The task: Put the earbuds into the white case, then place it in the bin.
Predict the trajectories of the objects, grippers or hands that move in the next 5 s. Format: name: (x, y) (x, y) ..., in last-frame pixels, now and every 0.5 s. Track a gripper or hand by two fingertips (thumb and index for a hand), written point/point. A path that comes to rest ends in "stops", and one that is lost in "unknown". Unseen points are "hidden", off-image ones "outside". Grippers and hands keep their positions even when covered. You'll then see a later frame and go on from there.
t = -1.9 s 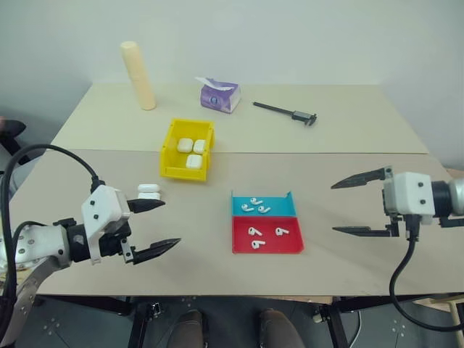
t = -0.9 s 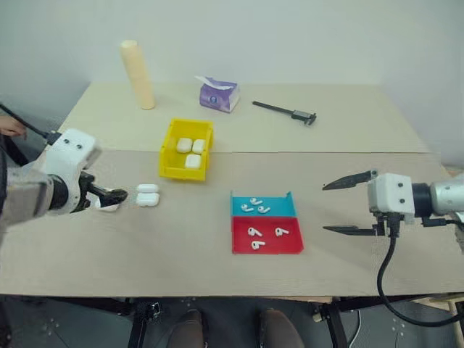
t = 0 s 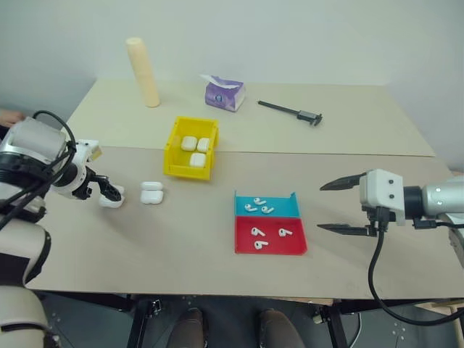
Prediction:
white earbud charging case: (112, 197) (112, 197) (112, 197) (123, 164) (152, 133) (182, 176) (213, 219) (218, 220) stops
white earbud: (281, 231) (281, 231) (281, 231) (281, 231) (281, 231) (281, 231) (281, 231) (281, 233) (280, 243) (281, 246) hidden
left gripper: (116, 192)/(120, 200) (108, 195)/(126, 202) (102, 197)/(129, 204) (116, 163)/(140, 174) (146, 131)/(167, 147) (178, 168)/(196, 190) (210, 205)/(225, 232) (215, 205)/(229, 232) stops
right gripper: (320, 189)/(317, 225) (322, 190)/(318, 225) (324, 191)/(320, 226) (326, 186)/(323, 223) (325, 179)/(323, 218) (303, 203)/(303, 231) (281, 228)/(282, 243) (278, 231)/(279, 244) (278, 236)/(278, 246) (279, 239)/(279, 248) (281, 235)/(283, 244)
human hand: (17, 126)/(25, 123) (23, 135)/(31, 133) (31, 148)/(40, 145) outside outside outside (39, 162)/(44, 164) (36, 163)/(41, 165) (36, 161)/(41, 163) outside outside

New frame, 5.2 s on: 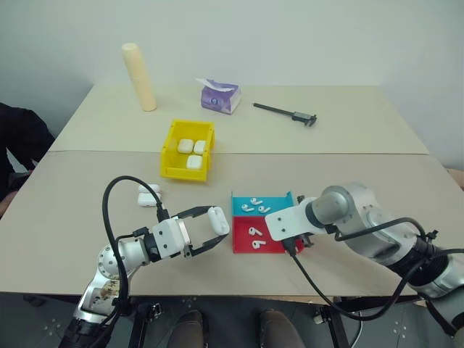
right gripper: (281, 233)/(285, 243) (282, 235)/(285, 243) (282, 237)/(286, 244) (282, 238)/(286, 244) (283, 239)/(286, 245) (278, 238)/(280, 246) (273, 236)/(274, 248) (272, 236)/(273, 248) (271, 236)/(273, 249) (271, 237)/(273, 248) (272, 238)/(272, 245)

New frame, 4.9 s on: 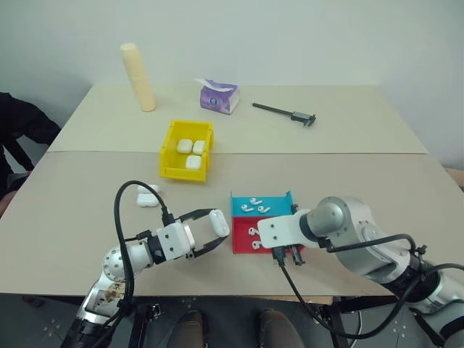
white earbud charging case: (219, 224) (220, 223) (231, 214) (234, 212) (234, 210) (235, 209) (226, 214) (219, 227) (211, 240) stops
white earbud: hidden hidden (263, 168) (254, 179) (240, 193) (240, 196) (229, 203) (221, 217) (212, 231) stops
left gripper: (217, 210)/(228, 236) (217, 208)/(229, 234) (229, 197)/(244, 232) (233, 194)/(247, 235) (233, 192)/(248, 234) (233, 192)/(250, 233) (224, 198)/(239, 234) (216, 212)/(230, 244) (209, 227)/(221, 254) stops
right gripper: (272, 239)/(273, 246) (270, 231)/(271, 238) (261, 161)/(259, 174) (249, 171)/(249, 188) (235, 185)/(236, 202) (238, 185)/(239, 210) (248, 192)/(249, 217) (253, 197)/(256, 215) (258, 202)/(263, 213) stops

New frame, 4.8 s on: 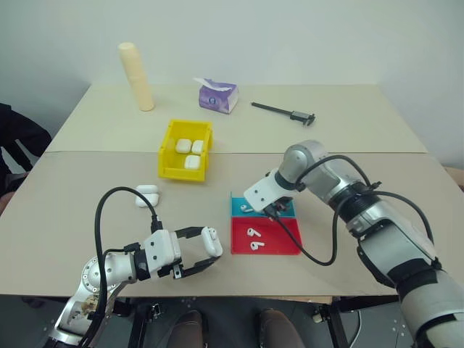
white earbud charging case: (211, 243) (211, 243) (211, 242) (212, 241) (217, 222) (238, 197) (253, 189) (254, 189) (252, 189) (255, 191) (266, 194)
white earbud: (213, 234) (213, 234) (212, 234) (213, 233) (218, 212) (241, 187) (256, 179) (257, 179) (255, 179) (258, 181) hidden
white earbud: (264, 210) hidden hidden hidden (270, 152) (284, 151) (277, 167) (263, 185) (259, 191) (262, 196) hidden
left gripper: (209, 229)/(221, 255) (209, 229)/(221, 255) (209, 228)/(221, 255) (209, 228)/(222, 254) (213, 209)/(228, 236) (234, 184)/(252, 216) (249, 176)/(267, 210) (250, 176)/(269, 211) (249, 177)/(266, 210) (251, 178)/(268, 211) (261, 180)/(276, 212)
right gripper: (259, 205)/(264, 213) (259, 206)/(264, 213) (259, 207)/(263, 212) (260, 204)/(264, 210) (266, 169)/(267, 178) (284, 145)/(279, 158) (278, 160)/(271, 174) (263, 178)/(257, 192) (258, 183)/(254, 198) (267, 172)/(264, 185) (261, 177)/(258, 185)

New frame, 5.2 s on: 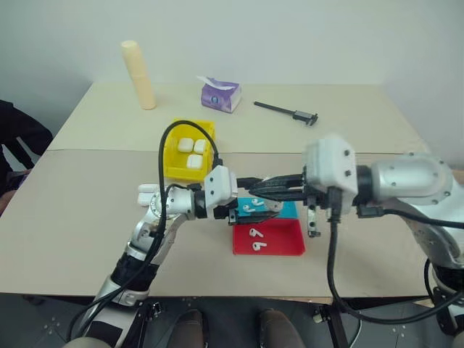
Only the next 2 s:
white earbud charging case: (271, 196) (270, 196) (255, 162) (207, 123) (203, 143)
left gripper: (265, 181)/(280, 212) (265, 182)/(277, 213) (249, 150)/(265, 176) (196, 119)/(215, 127) (190, 139)/(209, 139)
right gripper: (252, 186)/(249, 191) (259, 188)/(257, 192) (273, 156)/(272, 159) (278, 165)/(277, 168) (276, 170)/(276, 172)

